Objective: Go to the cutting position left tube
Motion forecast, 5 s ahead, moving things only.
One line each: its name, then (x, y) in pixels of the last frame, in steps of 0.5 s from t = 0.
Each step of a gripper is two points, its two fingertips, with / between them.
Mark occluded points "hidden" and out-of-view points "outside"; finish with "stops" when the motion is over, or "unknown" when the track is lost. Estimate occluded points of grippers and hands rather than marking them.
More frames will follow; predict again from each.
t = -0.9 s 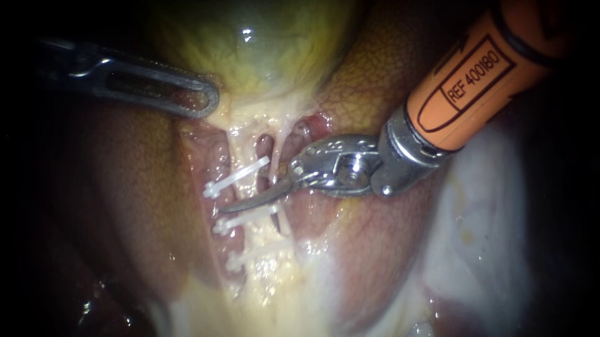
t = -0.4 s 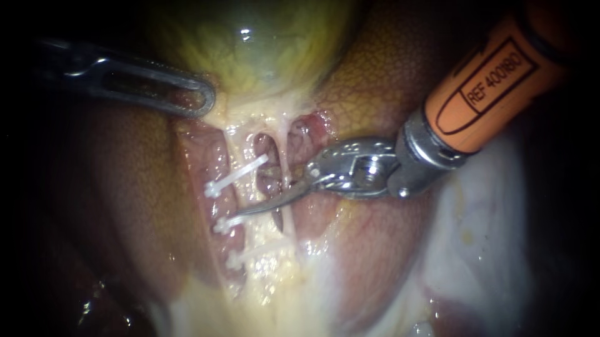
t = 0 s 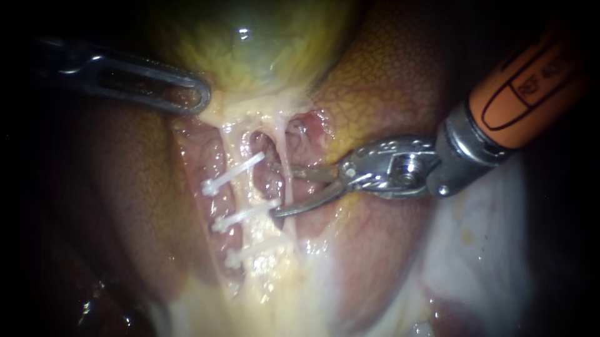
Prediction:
thick cream-colored tube: (248, 193) (247, 192) (247, 191) (248, 192) (248, 192) (248, 192) (248, 192) (247, 192) (243, 196) (239, 190) (237, 186)
thin pale pink tube: (288, 180) (278, 180) (288, 180) (285, 180) (284, 180) (284, 180) (283, 181) stops
white surgical clip: (232, 173) (230, 173) (232, 172) (232, 173) (232, 173) (232, 173) (232, 173) (232, 173) (227, 175) (222, 166) (218, 160)
white surgical clip: (243, 215) (242, 215) (243, 213) (244, 214) (244, 214) (244, 214) (244, 214) (243, 215) (238, 221) (234, 213) (232, 209)
white surgical clip: (258, 249) (258, 248) (258, 247) (258, 248) (258, 248) (258, 248) (258, 248) (257, 248) (253, 253) (249, 245) (247, 241)
right gripper: (271, 214)/(283, 170) (273, 217)/(275, 169) (284, 215)/(286, 166) (306, 217)/(302, 168) (290, 222)/(286, 171) (275, 222)/(273, 174) (264, 216)/(262, 172) (261, 212)/(251, 170) (235, 238)/(234, 197) (204, 227)/(189, 185) (185, 220)/(161, 178)

